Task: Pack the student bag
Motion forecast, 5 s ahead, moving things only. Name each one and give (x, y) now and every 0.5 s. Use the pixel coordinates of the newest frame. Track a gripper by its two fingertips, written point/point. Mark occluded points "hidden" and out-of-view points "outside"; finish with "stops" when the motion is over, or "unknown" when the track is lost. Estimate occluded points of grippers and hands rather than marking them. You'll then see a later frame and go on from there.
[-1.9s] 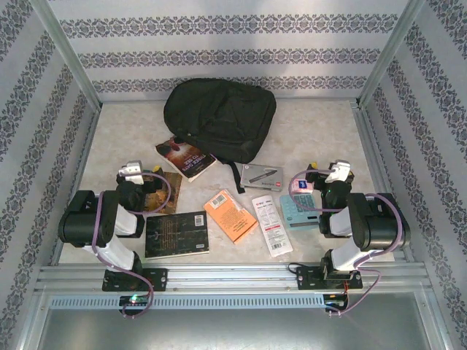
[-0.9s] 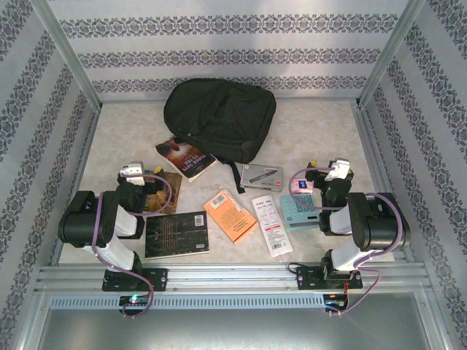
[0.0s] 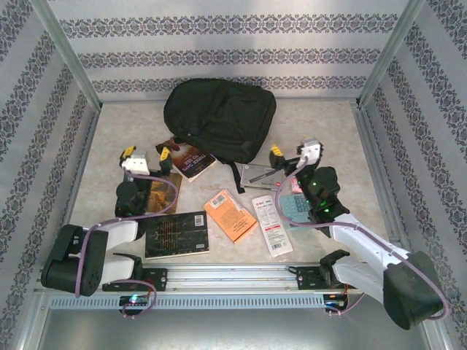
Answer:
black backpack: (220, 119) (220, 119) (220, 119) (221, 119) (221, 120) (225, 121) (224, 122) (224, 127) (236, 139) (244, 142) (251, 144)
grey pen box: (262, 177) (262, 177) (262, 177) (262, 177) (262, 177) (263, 181) (263, 185) (264, 187) (267, 187) stops
long white stationery packet: (272, 225) (272, 225) (272, 225) (272, 225) (272, 225) (273, 227) (275, 230) (276, 232) stops
robot's left gripper: (136, 147)/(164, 149) (155, 114)/(185, 115) (149, 124)/(175, 120) (152, 123)/(174, 115) (168, 118)/(173, 115) (174, 113)/(175, 113) (175, 105)/(176, 104) (163, 106)/(164, 105) (202, 149)/(205, 144) (192, 145)/(211, 142) (193, 137)/(212, 136)
robot's right gripper: (276, 145)/(304, 139) (257, 136)/(289, 126) (289, 150)/(317, 156) (285, 177)/(309, 186) (280, 175)/(296, 183) (283, 168)/(294, 176) (257, 158)/(264, 163) (238, 134)/(242, 137) (237, 109)/(253, 115) (280, 96)/(302, 101) (314, 87)/(340, 97)

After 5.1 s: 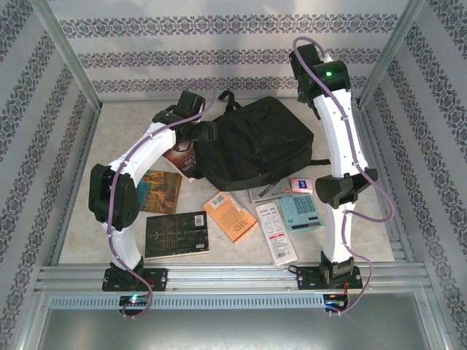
robot's left gripper: (192, 134)/(211, 133) (185, 135)/(204, 134) (186, 151)/(203, 147) (200, 150)/(217, 146) (222, 166)/(238, 162) (245, 162)/(260, 160) (250, 165)/(259, 164) (251, 169)/(259, 168) (256, 170)/(256, 170) (250, 162)/(251, 162) (237, 172)/(237, 172)
robot's right gripper: (315, 96)/(342, 104) (311, 163)/(338, 175) (270, 155)/(284, 171) (268, 167)/(277, 181) (268, 170)/(269, 171) stops

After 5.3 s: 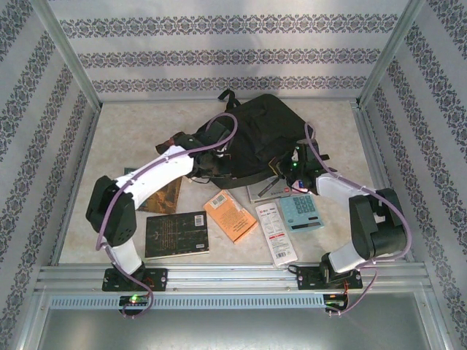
black backpack: (253, 142) (248, 138) (245, 139) (243, 136) (242, 135) (231, 139) (229, 139) (226, 138) (225, 136) (225, 138) (226, 140)
robot's left gripper: (226, 173)/(226, 173) (215, 163)/(215, 163) (219, 157)/(219, 157) (220, 155)/(220, 155) (214, 157)/(214, 157) (202, 164)/(202, 164) (197, 164)/(197, 163) (187, 160)/(187, 160) (203, 166)/(203, 166) (211, 160)/(212, 160) (210, 161)/(210, 161)
robot's right gripper: (271, 164)/(272, 165) (269, 145)/(276, 153) (259, 156)/(268, 169) (232, 152)/(241, 167) (231, 164)/(232, 164) (227, 167)/(228, 168) (231, 168)/(232, 168) (238, 167)/(239, 167) (244, 147)/(253, 153) (252, 154)/(262, 163) (231, 162)/(238, 173)

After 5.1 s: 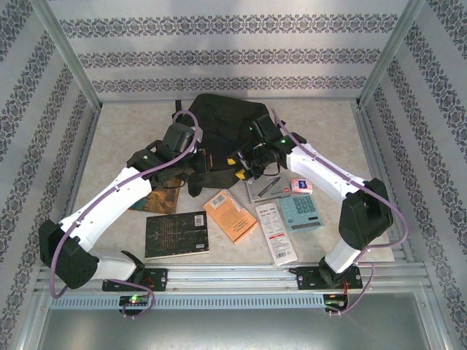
black backpack: (226, 140) (226, 140) (224, 142) (222, 142) (215, 143) (211, 144) (216, 141) (216, 141) (214, 143) (212, 144) (212, 146)
robot's left gripper: (209, 162)/(209, 162) (203, 166)/(204, 166) (195, 168)/(195, 168) (183, 165)/(183, 165) (191, 168)/(192, 168) (202, 172)/(202, 172) (213, 161)/(213, 161) (219, 160)/(219, 160) (212, 165)/(212, 165) (194, 167)/(194, 167) (199, 170)/(199, 170)
robot's right gripper: (231, 164)/(237, 173) (236, 171)/(236, 171) (239, 172)/(239, 173) (250, 170)/(250, 170) (250, 162)/(251, 162) (257, 149)/(266, 155) (245, 157)/(254, 168) (237, 158)/(243, 169) (243, 171)/(243, 172) (249, 173)/(250, 173) (236, 164)/(245, 175)

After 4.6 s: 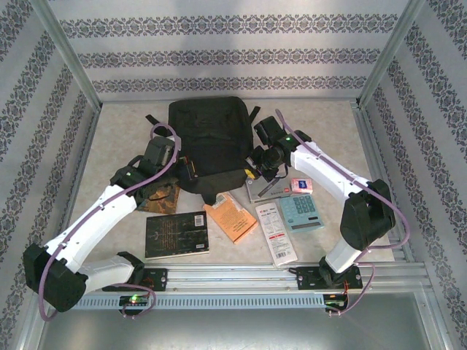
robot's left gripper: (191, 167)/(191, 167) (202, 172)/(202, 171) (210, 171)/(210, 171) (208, 170)/(209, 170) (202, 170)/(203, 170) (191, 169)/(191, 169) (201, 173)/(201, 173) (206, 172)/(206, 172) (205, 171)/(205, 171) (199, 168)/(199, 168) (192, 166)/(192, 166)
robot's right gripper: (249, 173)/(250, 174) (231, 161)/(240, 172) (232, 170)/(242, 183) (239, 181)/(239, 181) (242, 179)/(243, 179) (261, 176)/(261, 177) (233, 172)/(248, 188) (225, 177)/(240, 195) (235, 187)/(235, 188) (241, 179)/(242, 180) (241, 177)/(242, 178)

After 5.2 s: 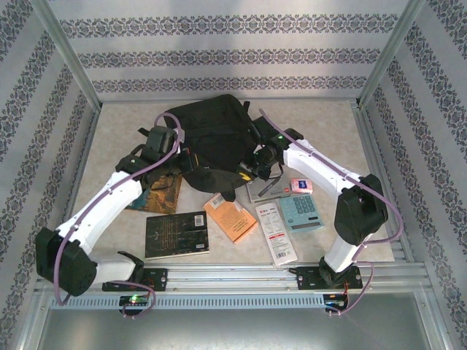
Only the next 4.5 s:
black backpack: (213, 143) (207, 142) (204, 144) (205, 146) (207, 149) (208, 150) (209, 151) (210, 151) stops
robot's left gripper: (194, 160)/(194, 160) (197, 154)/(197, 154) (195, 165)/(196, 165) (203, 169)/(203, 169) (215, 169)/(215, 169) (222, 169)/(222, 169) (218, 169)/(218, 169) (203, 170)/(203, 170) (187, 166)/(188, 166) (173, 159)/(175, 158)
robot's right gripper: (242, 175)/(243, 176) (241, 165)/(242, 165) (248, 162)/(249, 162) (254, 158)/(266, 164) (242, 162)/(255, 177) (236, 161)/(244, 178) (240, 176)/(241, 176) (242, 176)/(243, 177) (246, 177)/(247, 177) (246, 173)/(246, 174)

